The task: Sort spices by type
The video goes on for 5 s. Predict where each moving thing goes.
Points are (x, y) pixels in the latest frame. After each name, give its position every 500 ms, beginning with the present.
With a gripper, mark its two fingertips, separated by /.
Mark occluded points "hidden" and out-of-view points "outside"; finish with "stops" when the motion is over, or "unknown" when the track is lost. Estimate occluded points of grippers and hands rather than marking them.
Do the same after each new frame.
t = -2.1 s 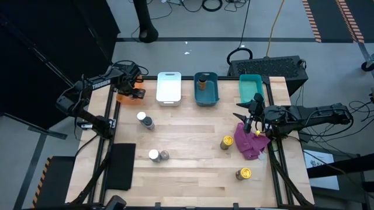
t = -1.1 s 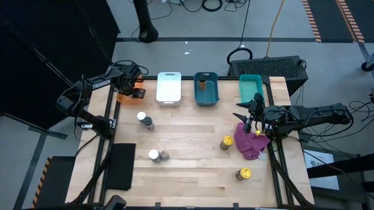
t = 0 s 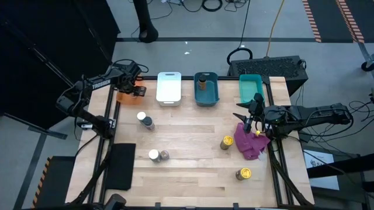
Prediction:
robot's left gripper: (129, 92)/(136, 94) (129, 93)/(136, 95) (129, 93)/(136, 95) (128, 93)/(137, 95) (127, 92)/(137, 96) (128, 83)/(138, 87) (156, 89)/(164, 98) (176, 113)/(181, 126) (172, 106)/(179, 119) (169, 107)/(175, 119) (166, 109)/(171, 122)
robot's right gripper: (233, 113)/(236, 105) (233, 113)/(236, 105) (233, 113)/(236, 105) (233, 113)/(236, 105) (233, 113)/(236, 105) (233, 112)/(236, 105) (231, 115)/(234, 107) (221, 125)/(223, 117) (220, 129)/(224, 121) (242, 140)/(250, 137) (232, 141)/(240, 136)

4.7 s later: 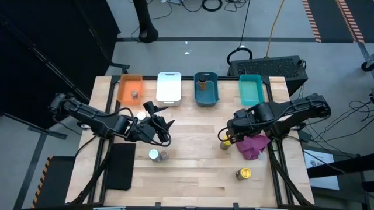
yellow-lidded spice jar: (227, 142) (227, 142) (227, 142) (227, 142) (227, 142) (227, 142) (226, 143) (215, 123) (232, 88) (248, 78) (252, 78)
robot's left gripper: (169, 107)/(174, 120) (160, 109)/(166, 122) (150, 109)/(157, 121) (146, 106)/(153, 118) (146, 106)/(153, 118) (146, 105)/(153, 118) (146, 106)/(153, 118) (146, 106)/(153, 118) (146, 106)/(153, 118) (146, 103)/(153, 116) (145, 101)/(153, 113)
robot's right gripper: (238, 138)/(246, 134) (229, 140)/(239, 134) (226, 136)/(237, 130) (223, 140)/(234, 134) (222, 143)/(233, 138) (222, 145)/(231, 140) (223, 144)/(230, 141) (212, 127)/(219, 124) (232, 85)/(240, 84) (245, 76)/(253, 76) (250, 73)/(258, 72)

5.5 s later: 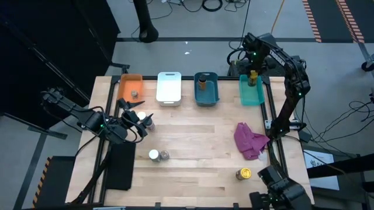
yellow-lidded spice jar: (253, 78) (248, 82) stops
robot's left gripper: (145, 101)/(153, 113) (146, 102)/(154, 114) (146, 102)/(154, 114) (146, 102)/(154, 114) (146, 102)/(154, 114) (147, 101)/(154, 114) (156, 112)/(160, 126) (170, 121)/(174, 135) (170, 121)/(174, 135) (165, 148)/(164, 161) (149, 151)/(151, 163)
robot's right gripper: (249, 78)/(256, 76) (244, 82)/(251, 80) (243, 81)/(250, 80) (242, 81)/(251, 80) (243, 80)/(251, 78) (242, 72)/(250, 69) (213, 111)/(215, 102) (211, 132)/(212, 121) (208, 130)/(210, 119) (208, 129)/(210, 117) (207, 125)/(209, 113)

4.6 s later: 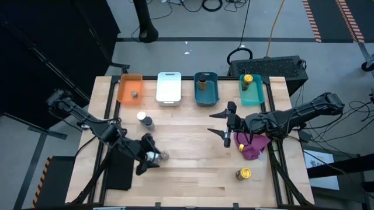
white-lidded clear spice jar: (155, 156) (155, 156) hidden hidden (155, 156) (155, 156) (158, 160) hidden hidden hidden (164, 84)
robot's left gripper: (161, 154)/(159, 166) (149, 149)/(151, 162) (153, 148)/(153, 162) (155, 147)/(155, 161) (154, 146)/(154, 159) (155, 149)/(155, 160) (158, 154)/(157, 163) (167, 98)/(171, 106) (160, 76)/(167, 79) (164, 80)/(170, 81) (161, 81)/(168, 82)

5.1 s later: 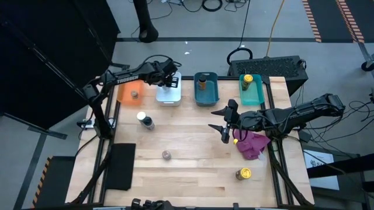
robot's left gripper: (160, 81)/(167, 83) (159, 81)/(166, 82) (160, 81)/(168, 83) (159, 77)/(167, 81) (165, 88)/(165, 89) (165, 85)/(165, 85) (167, 84)/(167, 84) (168, 82)/(168, 82) (175, 96)/(175, 96) (161, 132)/(161, 132) (157, 133)/(157, 134)
robot's right gripper: (209, 124)/(211, 113) (209, 124)/(211, 114) (209, 124)/(212, 114) (209, 124)/(212, 114) (210, 125)/(213, 114) (210, 125)/(213, 115) (210, 125)/(213, 115) (210, 125)/(213, 115) (212, 125)/(216, 115) (214, 119)/(219, 112) (210, 124)/(214, 116)

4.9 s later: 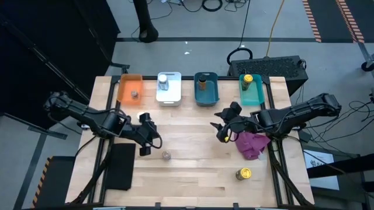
robot's left gripper: (159, 135)/(159, 136) (149, 128)/(149, 129) (147, 118)/(147, 119) (146, 115)/(146, 120) (148, 113)/(147, 123) (148, 116)/(148, 125) (149, 116)/(149, 125) (150, 118)/(150, 128) (150, 118)/(149, 127) (152, 119)/(151, 128) (155, 119)/(155, 127)

